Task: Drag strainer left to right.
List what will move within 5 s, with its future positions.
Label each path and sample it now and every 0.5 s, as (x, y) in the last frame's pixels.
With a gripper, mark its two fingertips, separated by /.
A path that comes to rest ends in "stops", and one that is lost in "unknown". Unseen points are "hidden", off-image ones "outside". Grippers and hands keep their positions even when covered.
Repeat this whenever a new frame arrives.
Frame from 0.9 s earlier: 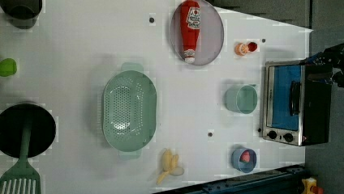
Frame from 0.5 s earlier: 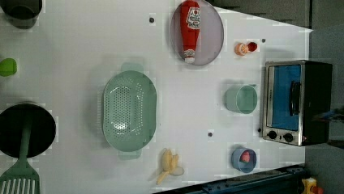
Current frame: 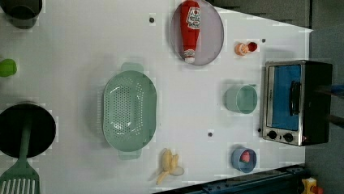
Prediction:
green oval strainer: (130, 110) (130, 110) (130, 110) (131, 110) (133, 111) (135, 111) (145, 110) (164, 103) (185, 102) (200, 103) (212, 102)
black robot gripper: (314, 89)/(326, 118) (193, 110)/(214, 135) (167, 104)/(179, 132) (148, 100)/(154, 128) (139, 100)/(144, 125) (134, 101)/(139, 128) (148, 97)/(151, 122) (168, 90)/(170, 113) (190, 89)/(191, 113) (202, 91)/(204, 112) (212, 89)/(215, 111)

